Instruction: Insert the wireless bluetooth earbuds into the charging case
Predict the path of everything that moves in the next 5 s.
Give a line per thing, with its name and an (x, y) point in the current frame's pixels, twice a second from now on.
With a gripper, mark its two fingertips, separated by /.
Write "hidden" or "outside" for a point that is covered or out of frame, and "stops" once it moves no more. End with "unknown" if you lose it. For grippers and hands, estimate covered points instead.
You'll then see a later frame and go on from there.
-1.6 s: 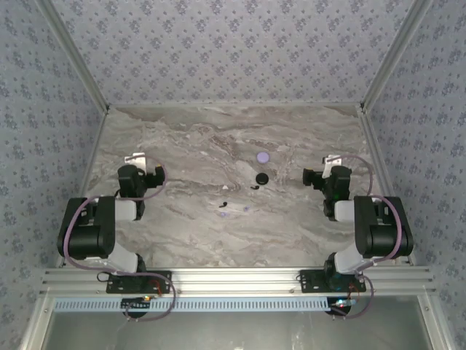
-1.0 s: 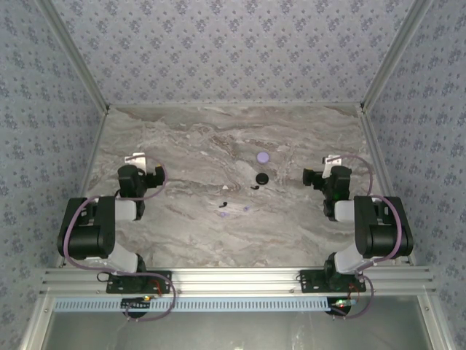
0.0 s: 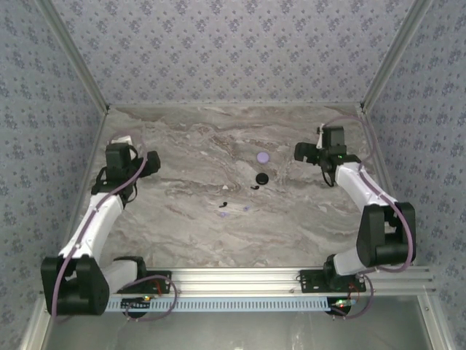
purple round charging case: (263, 157) (263, 157) (263, 157) (263, 157) (263, 157) (254, 160) (242, 166) stops
robot's left gripper: (127, 164)/(152, 156) (133, 173)/(158, 166) (138, 180)/(162, 172) (140, 181)/(164, 173) (143, 181)/(167, 175) (144, 181)/(168, 175) (146, 182)/(169, 176) (180, 172)/(197, 167) (222, 170)/(227, 169) (236, 174)/(237, 173) (236, 175)/(237, 174)
robot's right gripper: (300, 150)/(325, 155) (269, 152)/(290, 152) (260, 154)/(276, 154) (257, 157)/(272, 156) (256, 159)/(268, 159) (248, 162)/(259, 161) (235, 168)/(248, 167) (233, 156)/(248, 157) (241, 149)/(246, 149) (241, 157)/(244, 158) (244, 161)/(248, 161)

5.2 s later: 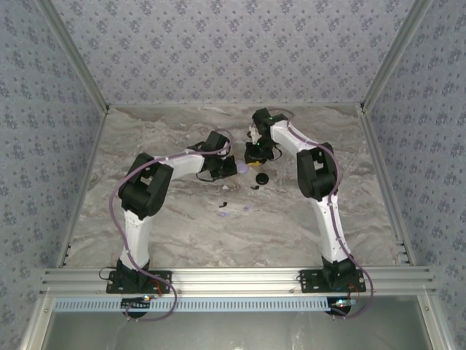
purple round charging case: (242, 168) (241, 169) (241, 169) (241, 169) (240, 170) (240, 170) (241, 170) (242, 169) (241, 169) (240, 150) (240, 143)
robot's left gripper: (234, 173)/(235, 173) (231, 171)/(233, 171) (216, 166)/(224, 163) (222, 164)/(230, 160) (226, 169)/(234, 165) (230, 169)/(238, 165) (234, 169)/(241, 165) (238, 170)/(243, 167) (237, 170)/(240, 168) (235, 150)/(237, 148) (235, 141)/(237, 140)
robot's right gripper: (248, 164)/(252, 164) (250, 169)/(254, 170) (249, 163)/(256, 164) (244, 162)/(251, 164) (245, 166)/(250, 168) (245, 167)/(249, 168) (246, 167)/(249, 168) (246, 167)/(249, 168) (247, 167)/(255, 170) (252, 144)/(260, 148) (250, 136)/(255, 139)

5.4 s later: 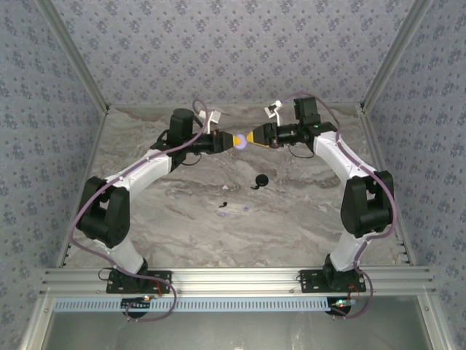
purple round charging case: (240, 142) (242, 144) (241, 143) (241, 143) (241, 143) (241, 143) (242, 143) (243, 143) (243, 145) (240, 153) (240, 155)
robot's left gripper: (236, 142)/(238, 142) (238, 144)/(240, 143) (238, 143)/(240, 143) (237, 145)/(241, 144) (239, 146)/(242, 145) (239, 146)/(241, 145) (240, 146)/(242, 145) (240, 146)/(243, 145) (241, 145)/(243, 145) (239, 152)/(240, 155) (241, 154)/(243, 158)
robot's right gripper: (247, 139)/(251, 140) (245, 140)/(248, 142) (245, 142)/(247, 143) (245, 142)/(246, 142) (244, 141)/(245, 141) (244, 141)/(246, 141) (245, 141)/(246, 142) (244, 142)/(245, 143) (247, 139)/(252, 140) (247, 150)/(255, 147) (245, 156)/(254, 153)

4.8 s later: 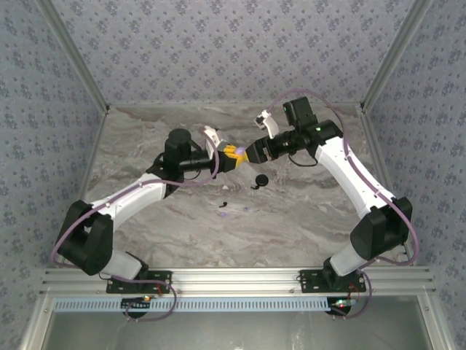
purple round charging case: (240, 155) (240, 156) (238, 155) (236, 156) (231, 167) (230, 172) stops
robot's left gripper: (240, 154)/(242, 157) (241, 156)/(243, 160) (243, 159)/(244, 163) (234, 159)/(236, 162) (229, 171)/(231, 175) (228, 176)/(230, 179) stops
robot's right gripper: (244, 156)/(253, 153) (246, 156)/(255, 152) (251, 151)/(261, 148) (264, 162)/(276, 160) (252, 198)/(259, 196) (248, 198)/(251, 197) (247, 203)/(250, 202) (250, 208)/(252, 207) (248, 211)/(251, 210) (245, 208)/(252, 207) (242, 205)/(251, 203)

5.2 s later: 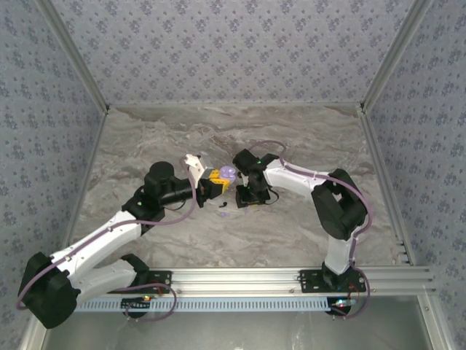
purple earbud: (246, 209) (246, 210) (246, 210) (255, 209) (257, 209) (257, 209) (257, 209) (257, 208) hidden hidden hidden
robot's right gripper: (242, 206)/(251, 205) (242, 209)/(250, 208) (244, 209)/(248, 209) (251, 206)/(254, 205) (252, 206)/(261, 202) (251, 205)/(259, 204) (253, 205)/(259, 204) (255, 204)/(258, 203) (257, 187)/(261, 187) (253, 176)/(256, 176) (248, 164)/(251, 164)

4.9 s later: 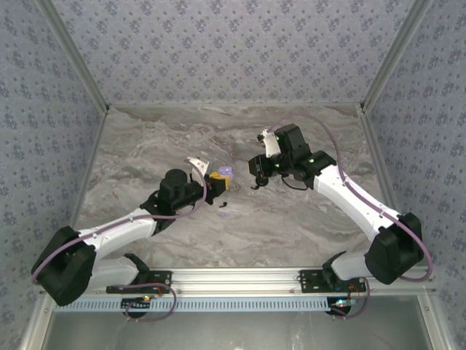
purple round charging case: (226, 174) (229, 170) (233, 167) (235, 163) stops
robot's left gripper: (224, 176)/(227, 178) (229, 174)/(231, 176) (233, 170)/(235, 172) (236, 165)/(238, 166) stops
robot's right gripper: (249, 167)/(252, 166) (244, 156)/(247, 155) (239, 153)/(242, 152) (235, 153)/(238, 152) (235, 153)/(238, 152) (234, 154)/(237, 152) (235, 154)/(238, 152) (234, 156)/(237, 154) stops

